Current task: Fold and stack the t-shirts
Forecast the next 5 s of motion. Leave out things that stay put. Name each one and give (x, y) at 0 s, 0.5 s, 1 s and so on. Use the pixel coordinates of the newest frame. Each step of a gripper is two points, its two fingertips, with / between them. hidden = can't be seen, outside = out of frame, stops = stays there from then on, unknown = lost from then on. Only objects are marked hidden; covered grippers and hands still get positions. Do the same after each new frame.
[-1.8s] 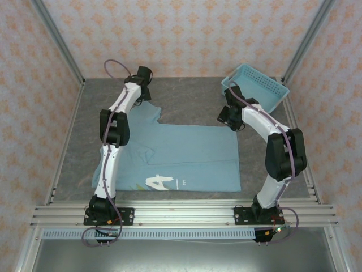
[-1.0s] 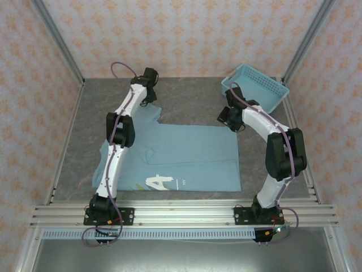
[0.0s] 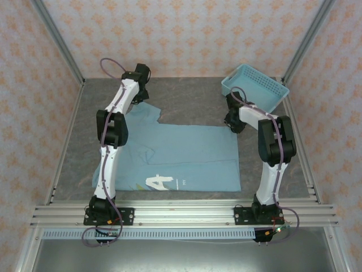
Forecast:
light blue printed t-shirt: (167, 155) (169, 151) (170, 149) (170, 151) (171, 159) (172, 162) stops
robot's left gripper: (137, 100)/(137, 100) (134, 98)/(134, 98) (133, 90)/(133, 90) (130, 105)/(130, 105) (116, 142)/(116, 142) (119, 166)/(119, 166) (120, 172)/(120, 172) (120, 180)/(120, 180) (117, 179)/(117, 179) (117, 178)/(117, 178) (128, 168)/(128, 168)
robot's right gripper: (229, 124)/(235, 128) (234, 121)/(234, 121) (234, 115)/(234, 115) (235, 120)/(235, 120) (238, 135)/(238, 135) (239, 143)/(239, 143) (241, 137)/(241, 137) (241, 147)/(241, 147) (239, 152)/(244, 154) (233, 147)/(239, 149) (230, 149)/(236, 152)

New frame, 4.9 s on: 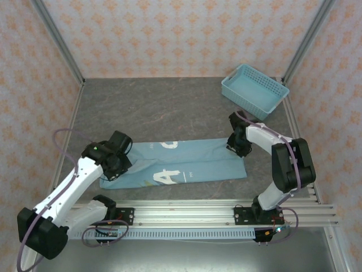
robot's left gripper: (122, 170)/(122, 170) (137, 168)/(137, 168) (123, 167)/(123, 167) (117, 169)/(117, 169) (109, 171)/(114, 170) (98, 147)/(108, 140) (104, 147)/(111, 142) (108, 146)/(108, 146) (101, 147)/(101, 147) (97, 152)/(104, 146) (118, 168)/(122, 163)
robot's right gripper: (230, 150)/(236, 153) (230, 147)/(236, 150) (230, 146)/(235, 149) (229, 147)/(235, 150) (229, 147)/(235, 150) (228, 144)/(234, 147) (225, 142)/(232, 145) (226, 143)/(232, 145) (226, 144)/(232, 147) (226, 142)/(233, 145) (224, 137)/(231, 139)

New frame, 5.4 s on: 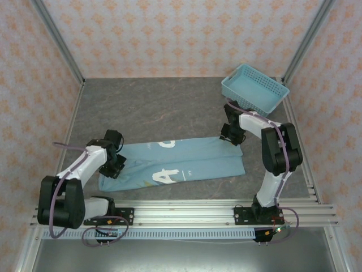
light blue printed t-shirt: (171, 163) (171, 160) (182, 138) (189, 135) (189, 135) (188, 133) (186, 132) stops
robot's left gripper: (117, 174)/(119, 171) (117, 168)/(117, 167) (141, 106)/(142, 106) (150, 93)/(155, 88) (158, 113)/(160, 111) (166, 100)/(168, 99) (177, 92)/(181, 87) (161, 102)/(170, 96) (159, 182)/(170, 178) (168, 183)/(175, 181) (172, 182)/(173, 182)
robot's right gripper: (223, 140)/(229, 142) (226, 141)/(232, 142) (231, 155)/(237, 158) (223, 149)/(230, 153) (210, 140)/(214, 142) (207, 146)/(211, 148) (194, 145)/(199, 148) (204, 144)/(212, 149) (210, 167)/(221, 170) (210, 172)/(221, 175) (206, 179)/(214, 180)

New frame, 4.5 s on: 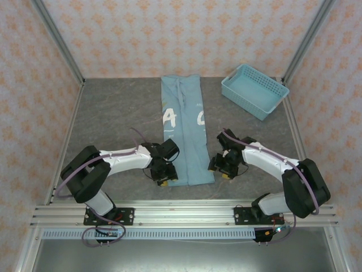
light blue printed t-shirt: (185, 131) (185, 131) (185, 131) (184, 134) (184, 129) (182, 119) (182, 116) (182, 114) (181, 112) stops
robot's left gripper: (168, 183)/(175, 181) (172, 182)/(173, 182) (172, 183)/(172, 183) (170, 186)/(170, 186) (170, 169)/(170, 169) (167, 139)/(167, 139) (165, 123)/(165, 123) (168, 118)/(168, 118) (167, 115)/(167, 115) (165, 115)/(165, 115) (160, 115)/(163, 113)
robot's right gripper: (210, 172)/(221, 175) (206, 179)/(214, 180) (209, 180)/(209, 180) (208, 184)/(208, 184) (210, 172)/(210, 172) (203, 137)/(203, 137) (201, 122)/(201, 122) (200, 117)/(200, 117) (202, 115)/(202, 115) (201, 114)/(201, 114) (196, 107)/(201, 110)

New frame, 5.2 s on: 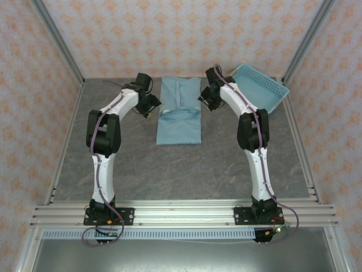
light blue printed t-shirt: (180, 111) (180, 111) (180, 111) (180, 111) (180, 111) (180, 111) (180, 111) (180, 109) (179, 107) (179, 124) (178, 141)
robot's left gripper: (152, 112)/(159, 106) (161, 119)/(161, 119) (164, 109)/(164, 109) (155, 106)/(158, 104) (152, 139)/(158, 133) (158, 143)/(162, 138) (163, 137)/(163, 137) (164, 113)/(164, 113) (159, 125)/(159, 125) (156, 173)/(156, 173) (154, 165)/(154, 165)
robot's right gripper: (199, 102)/(205, 106) (196, 117)/(196, 117) (195, 115)/(195, 116) (200, 107)/(201, 109) (197, 121)/(205, 128) (195, 137)/(203, 143) (196, 139)/(197, 140) (200, 120)/(200, 120) (201, 123)/(201, 123) (202, 170)/(202, 170) (205, 167)/(205, 167)

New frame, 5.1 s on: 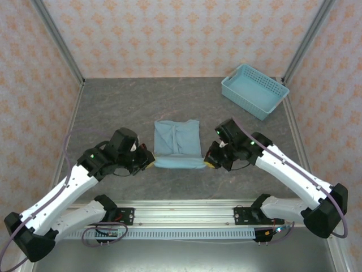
light blue printed t-shirt: (178, 144) (178, 141) (178, 138) (179, 137) (179, 137) (179, 137) (170, 126) (129, 109) (120, 95) stops
robot's left gripper: (154, 160)/(154, 160) (152, 137)/(152, 137) (155, 121)/(159, 117) (147, 128)/(156, 120) (168, 159)/(173, 147) (179, 159)/(182, 148) (178, 142)/(178, 142) (134, 122)/(134, 122) (119, 107)/(119, 107) (113, 114)/(120, 98) (92, 112)/(105, 94)
robot's right gripper: (205, 163)/(205, 163) (199, 133)/(199, 133) (196, 119)/(198, 121) (200, 112)/(209, 117) (204, 139)/(212, 146) (204, 138)/(212, 145) (205, 136)/(212, 143) (203, 133)/(210, 140) (198, 123)/(205, 129) (197, 115)/(205, 122) (211, 94)/(228, 102)

